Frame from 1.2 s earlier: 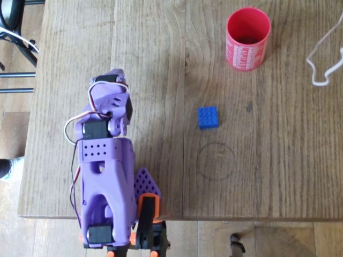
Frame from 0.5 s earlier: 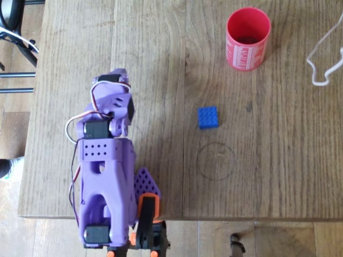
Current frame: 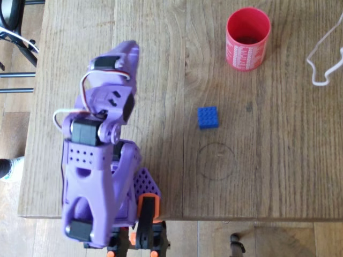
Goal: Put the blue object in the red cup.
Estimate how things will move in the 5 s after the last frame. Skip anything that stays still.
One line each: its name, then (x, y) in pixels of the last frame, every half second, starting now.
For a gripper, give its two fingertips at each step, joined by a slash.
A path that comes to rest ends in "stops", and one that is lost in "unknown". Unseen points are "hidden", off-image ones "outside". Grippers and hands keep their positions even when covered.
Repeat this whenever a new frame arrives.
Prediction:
blue toy brick: (208, 117) (208, 117) (208, 117) (208, 117) (208, 117) (208, 117) (208, 117) (208, 117) (244, 103) (290, 86) (284, 57)
purple robot gripper: (138, 46)/(134, 42) (184, 55)/(185, 48) (201, 80)/(205, 77) (196, 100)/(201, 98) (195, 107)/(202, 104) (193, 112)/(209, 108) (190, 116)/(219, 109) (187, 120)/(230, 110) (235, 105)/(264, 92) (295, 84)/(304, 70) (292, 56)/(293, 42)

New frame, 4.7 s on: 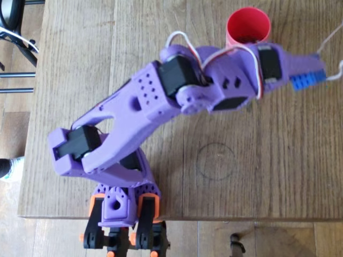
blue toy brick: (308, 79) (268, 43) (236, 15) (241, 19) (246, 22) (247, 31) (245, 43) stops
purple robot gripper: (319, 76)/(320, 61) (274, 43)/(274, 29) (237, 17)/(237, 3) (235, 19)/(237, 2) (234, 20)/(236, 0) (235, 20)/(236, 5) (236, 20)/(237, 12) (220, 4)/(217, 3) (132, 0)/(127, 0) (118, 47)/(114, 45) (123, 93)/(121, 89)

